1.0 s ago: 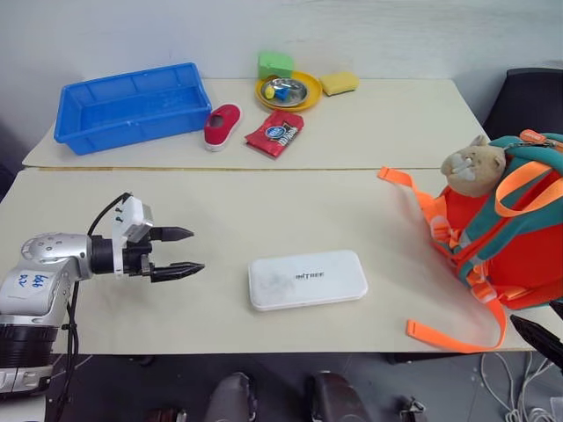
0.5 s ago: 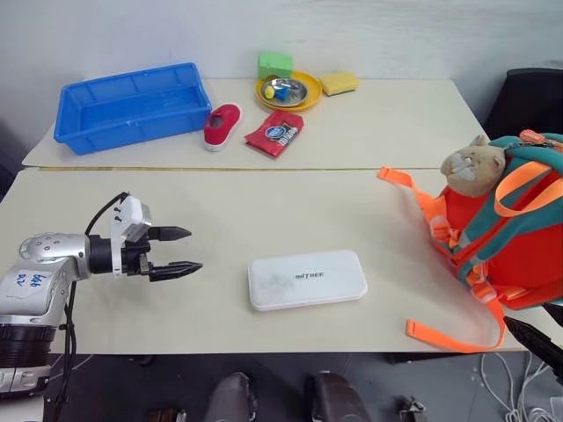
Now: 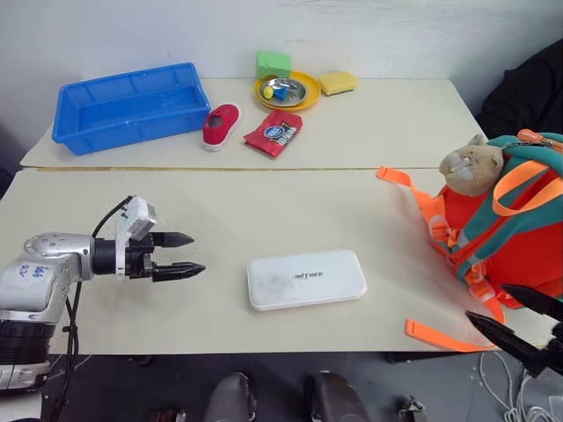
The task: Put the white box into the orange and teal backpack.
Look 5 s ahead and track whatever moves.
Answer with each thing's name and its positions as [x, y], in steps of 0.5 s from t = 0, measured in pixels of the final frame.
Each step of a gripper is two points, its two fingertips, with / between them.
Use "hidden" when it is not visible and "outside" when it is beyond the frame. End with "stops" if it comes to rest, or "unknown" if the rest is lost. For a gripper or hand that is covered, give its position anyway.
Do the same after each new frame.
white box: [308, 280] [308, 280] [308, 280] [308, 280] [313, 279] [313, 277] [299, 260] [289, 219] [303, 189] [296, 170] [282, 143]
orange and teal backpack: [510, 223] [510, 223] [510, 223] [510, 223] [515, 225] [517, 226] [517, 226] [515, 225] [511, 219] [504, 213] [469, 222]
beige plush zipper charm: [473, 169] [473, 169] [473, 169] [473, 169] [481, 171] [485, 172] [485, 172] [481, 171] [480, 159] [467, 151] [410, 185]
left gripper: [194, 240]/[206, 268] [211, 279]/[218, 280] [217, 278]/[224, 277] [222, 278]/[229, 274] [257, 278]/[263, 272] [282, 280]/[287, 274] [275, 265]/[279, 259] [259, 227]/[263, 222] [266, 203]/[270, 197] [262, 186]/[266, 180] [246, 164]/[249, 158]
right gripper: [465, 312]/[502, 286] [402, 285]/[406, 277] [395, 280]/[400, 277] [388, 276]/[393, 276] [375, 273]/[379, 277] [367, 273]/[370, 277] [381, 281]/[388, 277] [434, 278]/[459, 263] [470, 234]/[502, 232] [438, 204]/[452, 218] [413, 240]/[424, 247]

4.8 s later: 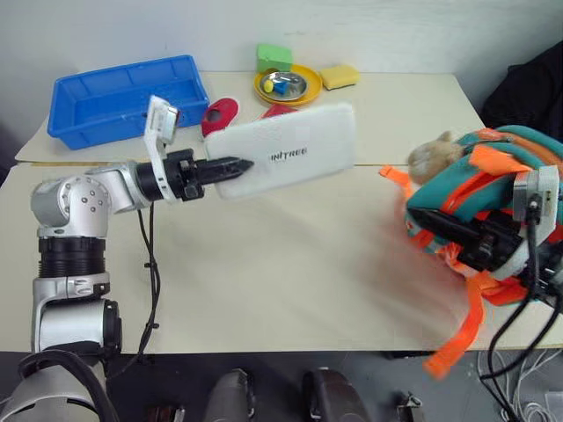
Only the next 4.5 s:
white box: [281, 150] [283, 131] [315, 179] hidden hidden hidden hidden hidden hidden hidden
orange and teal backpack: [494, 214] [431, 235] [444, 236] [441, 233] [438, 229] [438, 223] [438, 222] [434, 227] [429, 223] [423, 222]
beige plush zipper charm: [437, 162] [370, 220] [389, 227] [379, 220] [370, 214] [375, 202] [375, 193] [317, 179] [303, 229] [295, 239]
left gripper: [251, 170]/[254, 164] [238, 156]/[242, 150] [271, 178]/[274, 187] [288, 172]/[288, 196] [305, 166]/[302, 205] [351, 162]/[346, 213] [375, 171]/[374, 207] [312, 165]/[313, 185] [300, 220]/[301, 235] [241, 212]/[243, 236]
right gripper: [407, 209]/[421, 222] [421, 286]/[428, 286] [443, 289]/[449, 289] [424, 282]/[430, 283] [404, 275]/[411, 277] [398, 266]/[405, 269] [397, 264]/[404, 268] [424, 275]/[430, 277] [428, 267]/[434, 270] [510, 268]/[523, 247]

